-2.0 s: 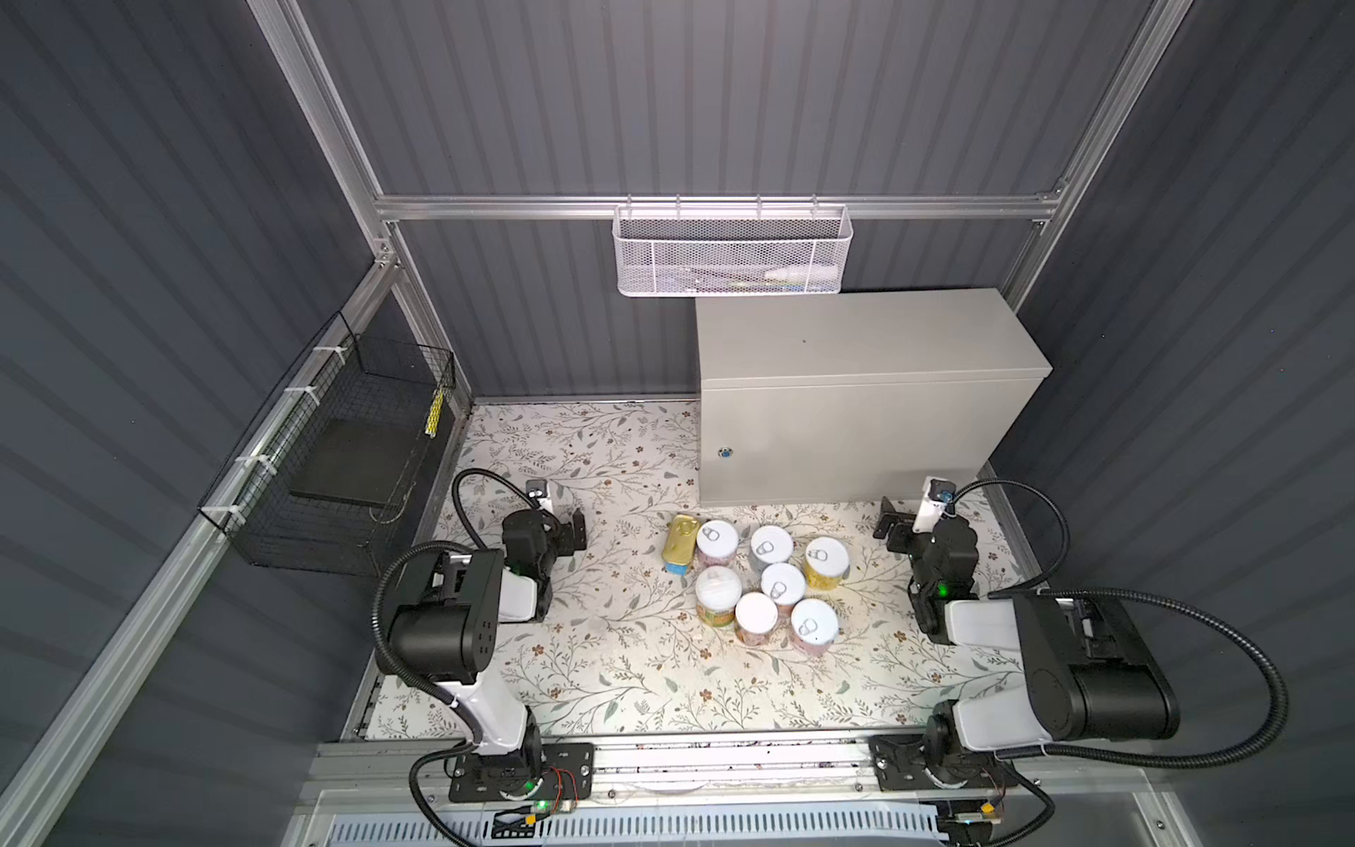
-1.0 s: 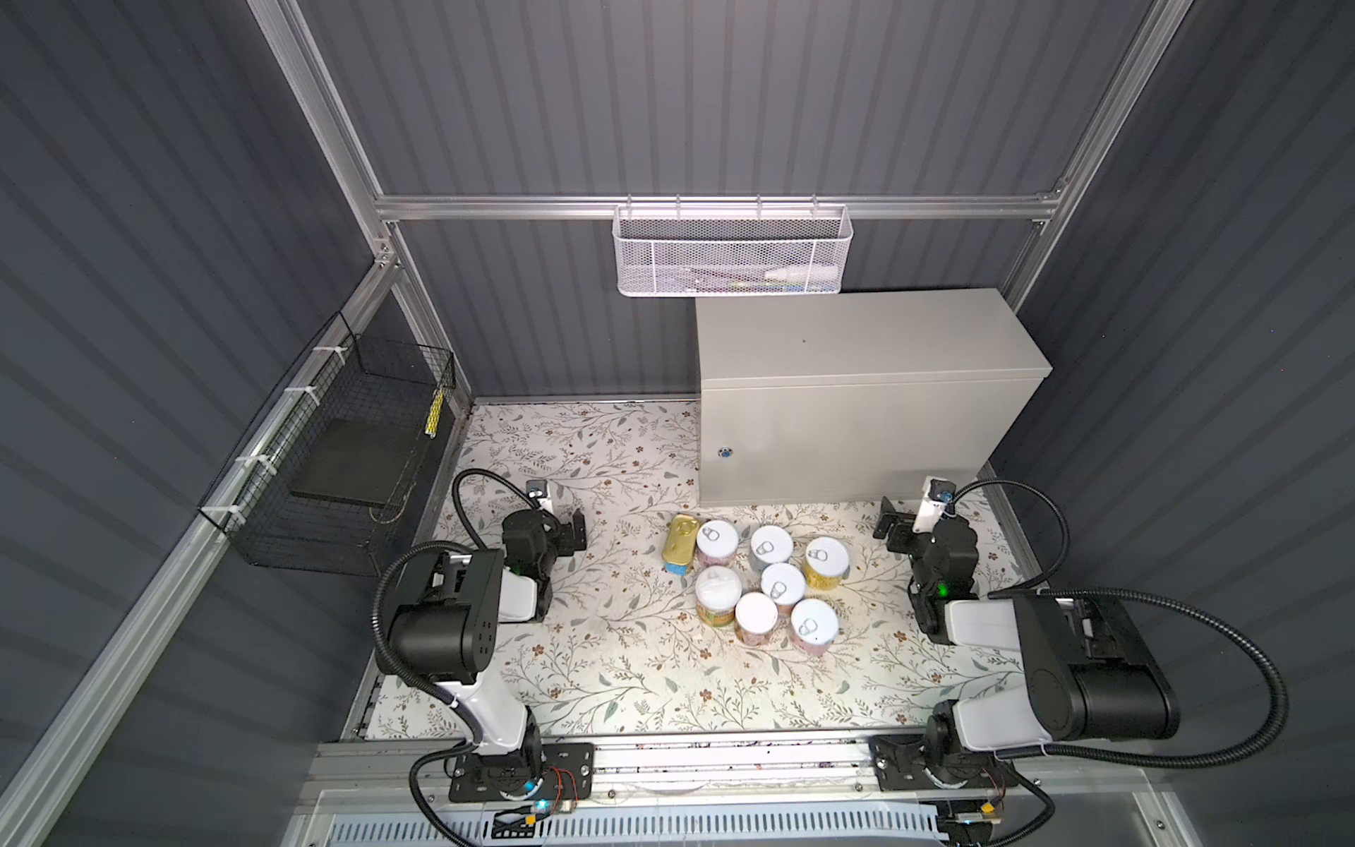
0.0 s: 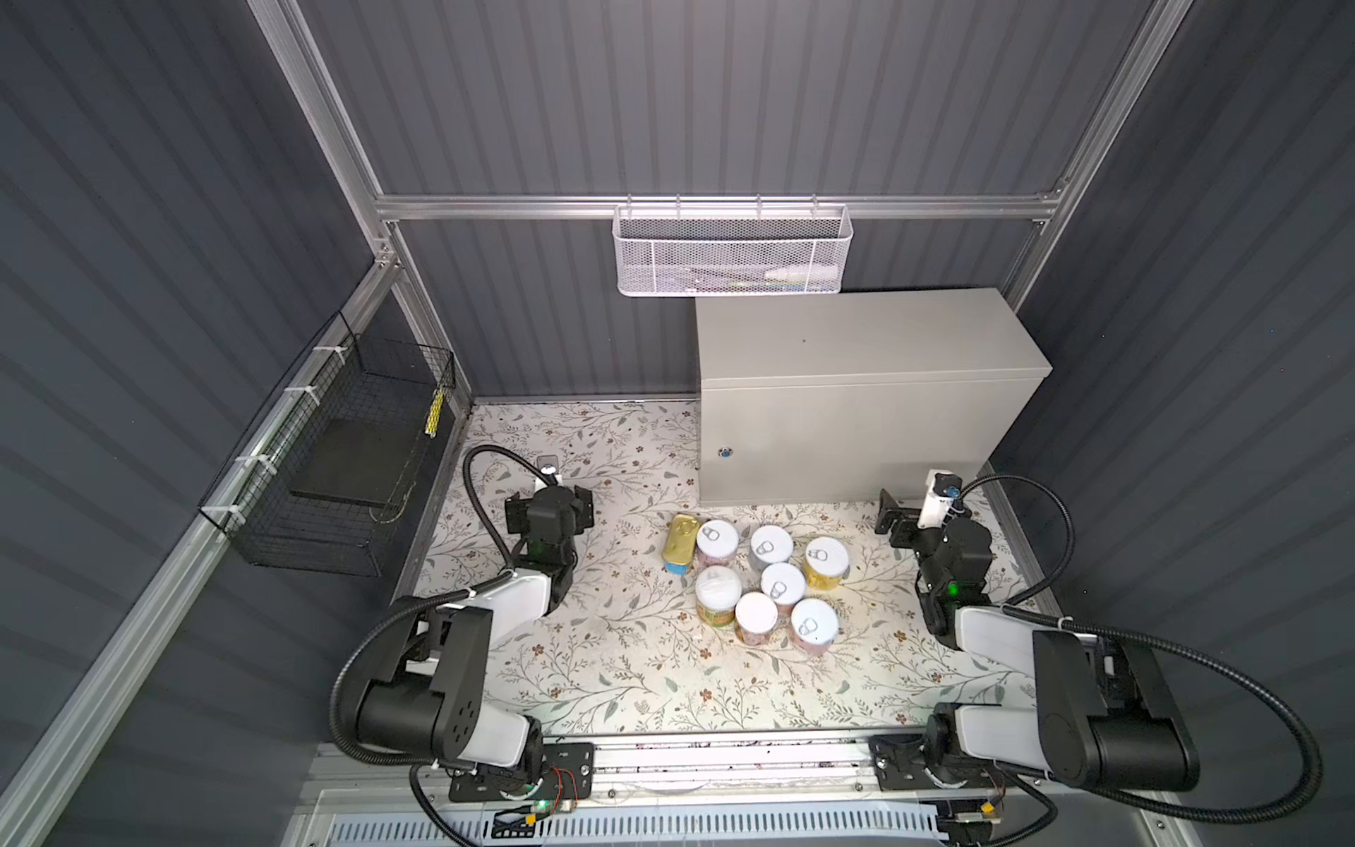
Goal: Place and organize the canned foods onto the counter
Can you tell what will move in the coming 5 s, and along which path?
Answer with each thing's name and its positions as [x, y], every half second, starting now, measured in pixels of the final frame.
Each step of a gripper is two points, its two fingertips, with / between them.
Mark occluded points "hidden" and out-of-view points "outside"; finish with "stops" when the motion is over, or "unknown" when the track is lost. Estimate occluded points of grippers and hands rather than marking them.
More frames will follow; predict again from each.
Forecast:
robot's left gripper: [518, 495]/[571, 489] [541, 464]/[601, 455] [549, 463]/[610, 461] [561, 471]/[621, 469] [615, 508]/[670, 514] [627, 559]/[677, 565] [609, 585]/[658, 588] [599, 587]/[649, 588] [591, 594]/[643, 594] [590, 598]/[642, 599] [605, 581]/[654, 590]
robot's right gripper: [881, 493]/[935, 496] [900, 456]/[954, 461] [876, 502]/[921, 511] [835, 564]/[887, 562] [829, 580]/[882, 575] [810, 586]/[859, 577] [736, 600]/[783, 575] [696, 610]/[739, 582] [697, 611]/[737, 583] [697, 609]/[732, 585] [700, 594]/[735, 573]

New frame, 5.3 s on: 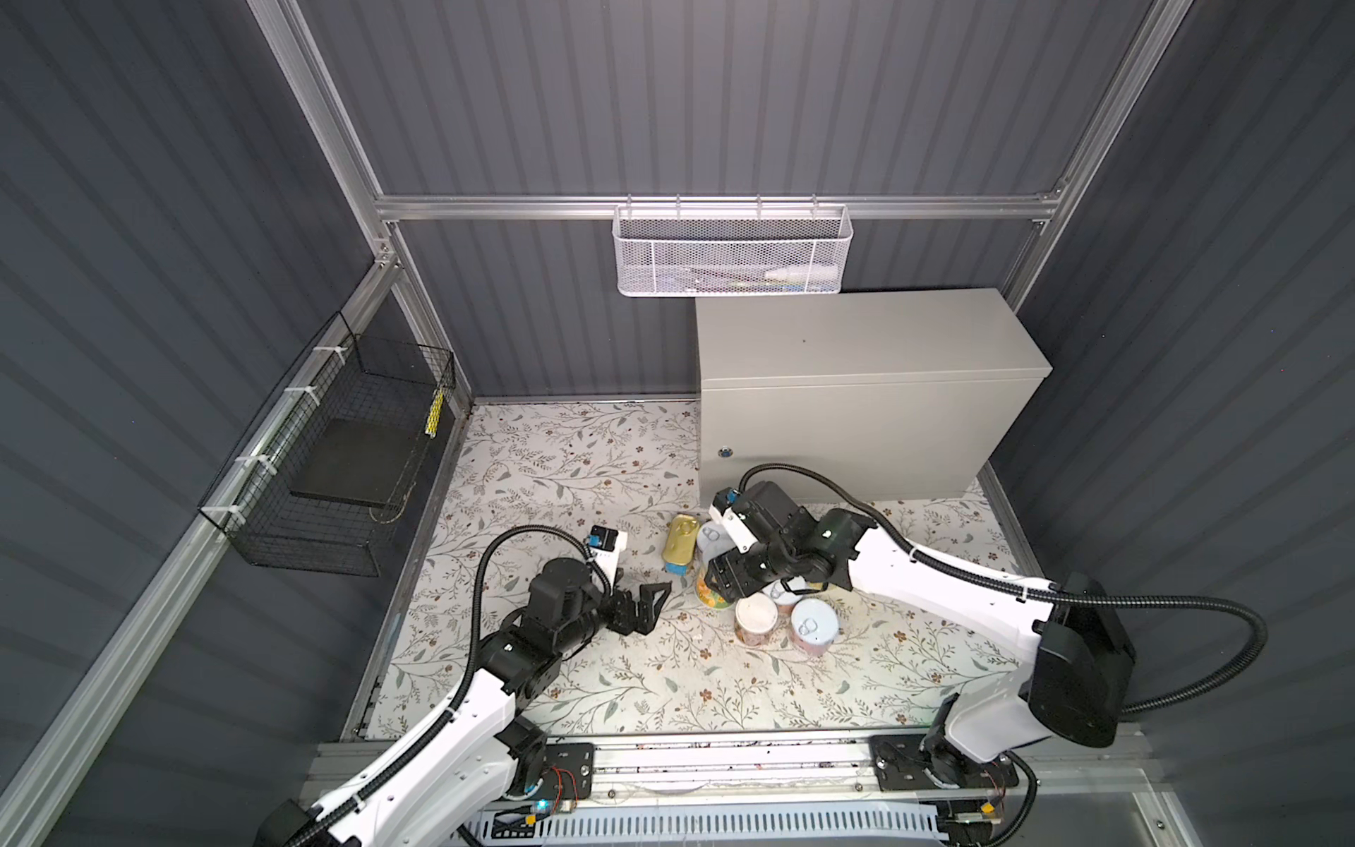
large yellow-green can with grey lid: [718, 578] [718, 566] [721, 559] [730, 562] [733, 558] [728, 553] [722, 544] [722, 510] [747, 441] [770, 362] [753, 317]
robot's left gripper: [625, 573]/[670, 588] [663, 570]/[699, 597] [699, 556]/[730, 590] [721, 559]/[746, 589] [732, 556]/[753, 583] [730, 556]/[753, 580] [709, 544]/[739, 561] [701, 520]/[735, 533] [732, 436]/[769, 450] [762, 357]/[803, 374] [720, 317]/[759, 327]
robot's right gripper: [707, 582]/[742, 563] [714, 573]/[747, 557] [716, 574]/[747, 559] [724, 571]/[753, 560] [725, 566]/[755, 556] [725, 564]/[755, 554] [733, 560]/[771, 545] [767, 562]/[810, 547] [796, 572]/[840, 559] stops

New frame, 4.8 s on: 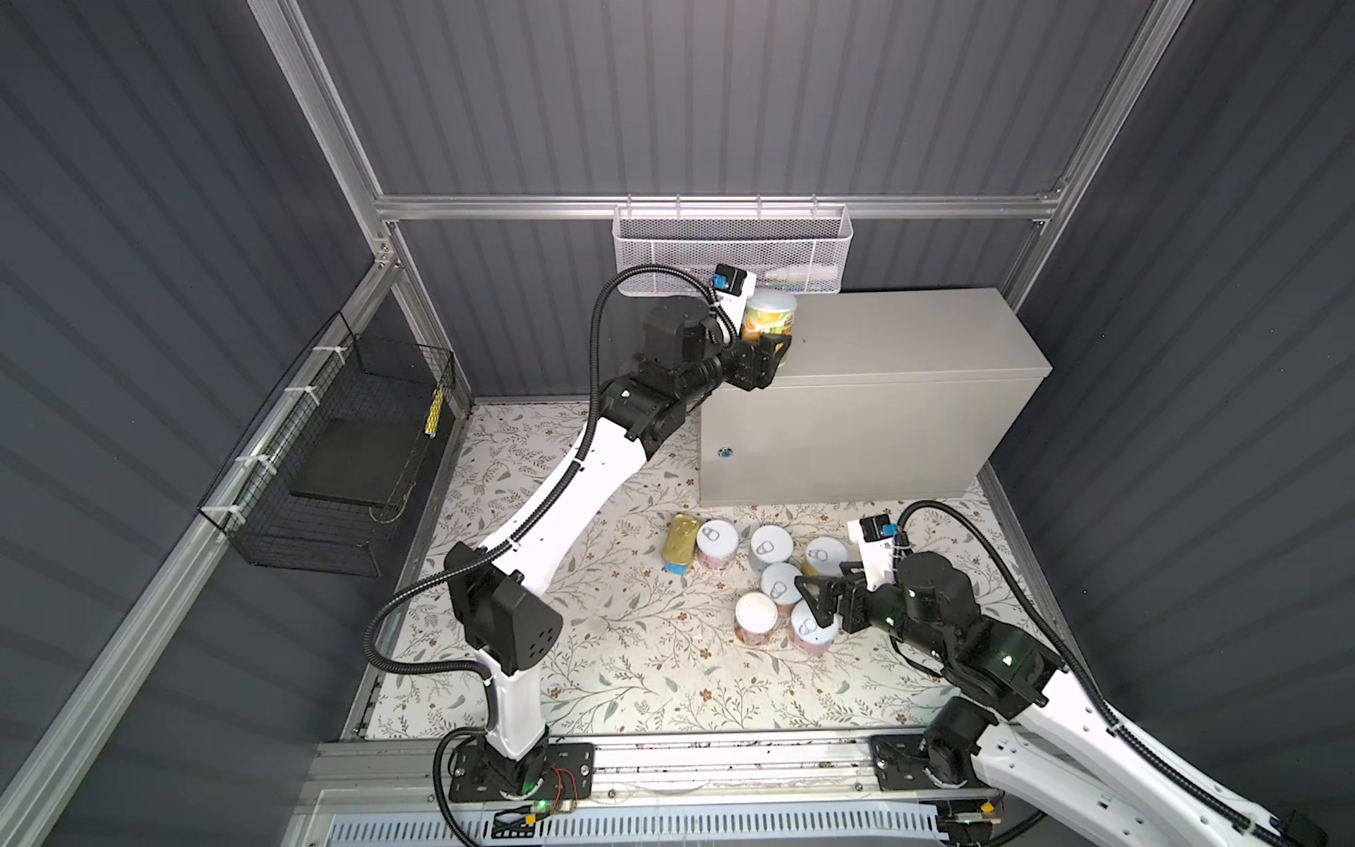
large yellow-green can with grey lid: [769, 326] [730, 303] stops
robot's left gripper: [743, 323]/[784, 336] [712, 303]/[750, 312] [720, 291]/[768, 306] [694, 299]/[746, 314] [646, 348]/[703, 362] [605, 422]/[663, 429] [602, 497]/[655, 502] [615, 502]/[666, 510] [614, 505]/[665, 514] stops
robot's right gripper: [796, 580]/[840, 567] [800, 573]/[847, 562] [805, 569]/[853, 561] [822, 563]/[870, 560] [823, 561]/[875, 556] [758, 578]/[803, 556] [752, 620]/[794, 594] [748, 641]/[781, 627] [741, 637]/[776, 627] [728, 619]/[762, 608] [723, 614]/[757, 602]

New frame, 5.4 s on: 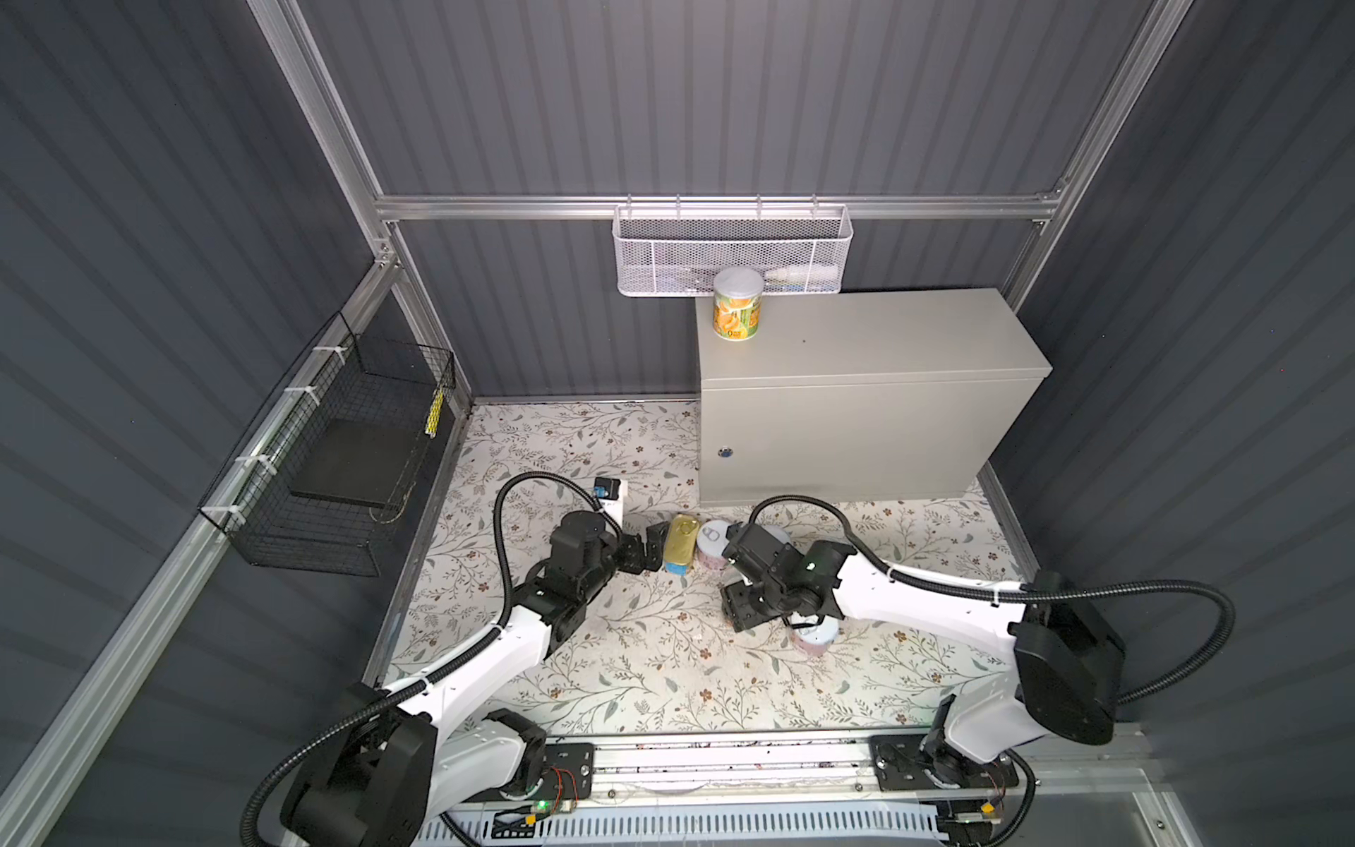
orange can with white lid: [747, 606] [754, 579] [763, 561] [771, 553] [764, 557] [750, 561] [736, 564] [732, 565] [730, 563] [726, 561] [714, 559]
robot's left gripper: [618, 517]/[667, 526] [625, 524]/[672, 534] [630, 522]/[677, 533] [653, 528]/[694, 545] [688, 537]/[722, 567] [708, 545]/[736, 585] [716, 553]/[740, 592] [721, 555]/[743, 591] [727, 560]/[745, 589] [727, 557]/[745, 584] [710, 552]/[732, 578]
robot's right gripper: [725, 610]/[758, 597] [733, 584]/[767, 573] [756, 560]/[789, 553] [762, 557]/[794, 552] [750, 569]/[780, 563] [737, 574]/[764, 568] [728, 576]/[753, 571] [724, 576]/[748, 572] [720, 573]/[745, 570] stops

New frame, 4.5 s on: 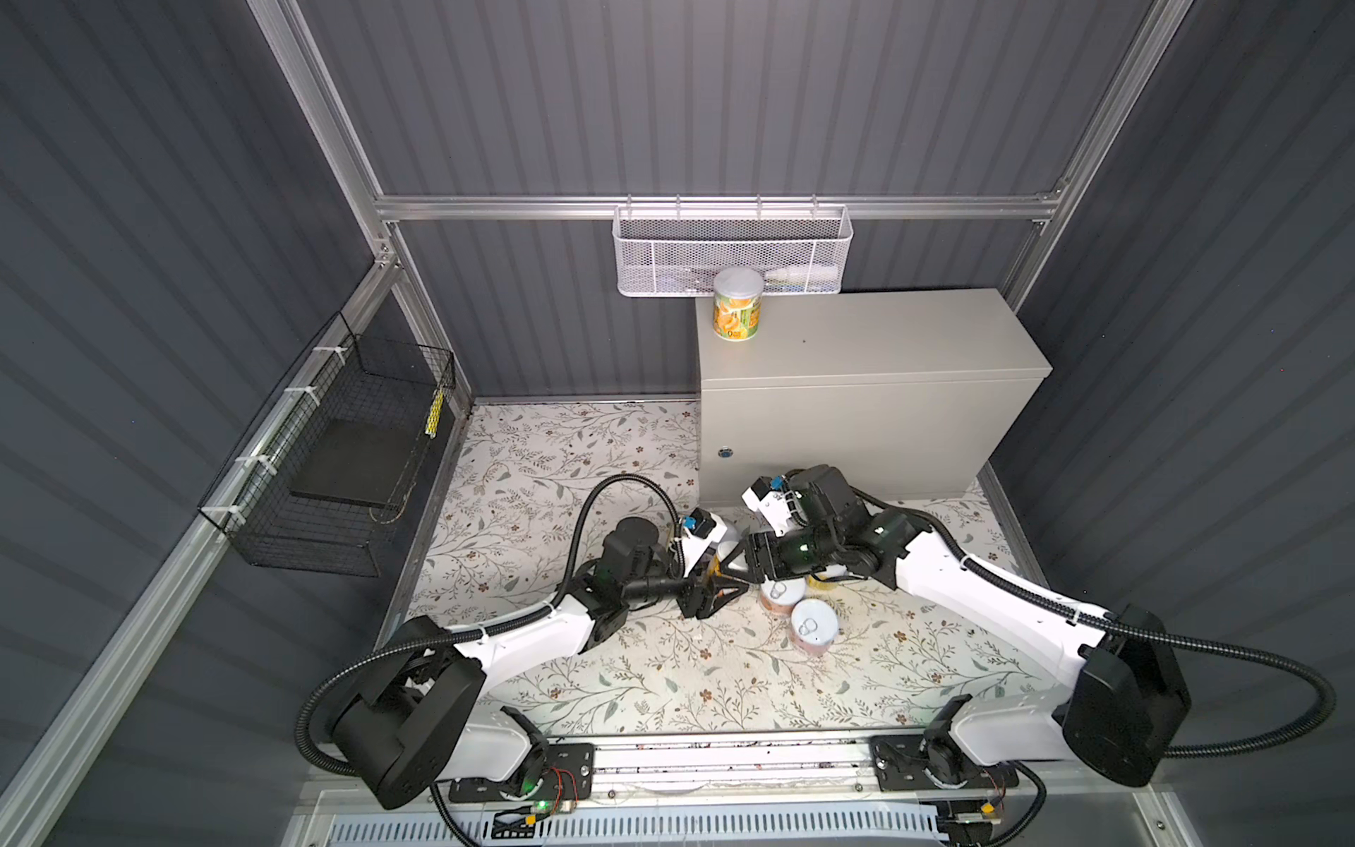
orange can with white lid: [726, 561] [714, 559] [710, 559] [709, 549] [720, 498] [741, 444] [761, 390] [762, 354] [741, 339] stops
robot's left gripper: [727, 557]/[745, 584] [710, 552]/[732, 578] [702, 549]/[726, 574] [697, 545]/[722, 568] [712, 489]/[741, 509] [736, 438]/[766, 457] [756, 371]/[788, 395] [748, 342]/[777, 364] [735, 326]/[763, 346] [728, 322]/[771, 351] [719, 327]/[764, 354]
robot's right gripper: [721, 569]/[745, 567] [715, 563]/[743, 560] [730, 563]/[760, 559] [772, 563]/[812, 554] [798, 577]/[843, 570] [810, 588]/[854, 581] [814, 593]/[858, 587] [820, 601]/[863, 598] stops

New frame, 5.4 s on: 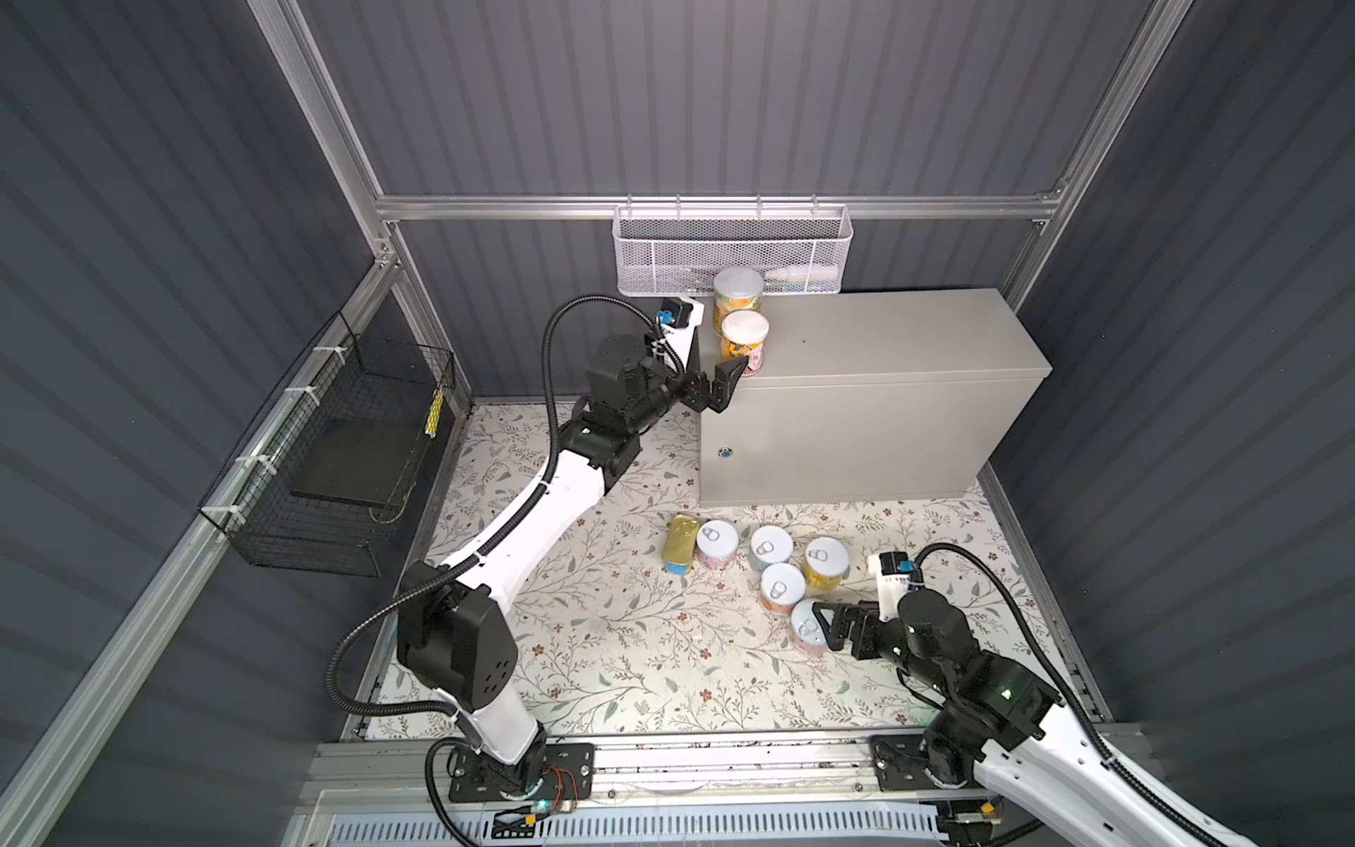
robot's left gripper: [696, 334]/[746, 359] [648, 382]/[703, 394] [613, 476]/[667, 482] [631, 524]/[680, 530] [646, 545]/[695, 554] [589, 548]/[643, 546] [558, 557]/[614, 551] stops
robot's right gripper: [814, 606]/[859, 605] [817, 602]/[863, 603] [817, 599]/[865, 600] [811, 612]/[855, 612] [801, 616]/[845, 614] [720, 585]/[766, 576] [663, 573]/[705, 563] [656, 565]/[693, 559] [657, 556]/[693, 551] stops

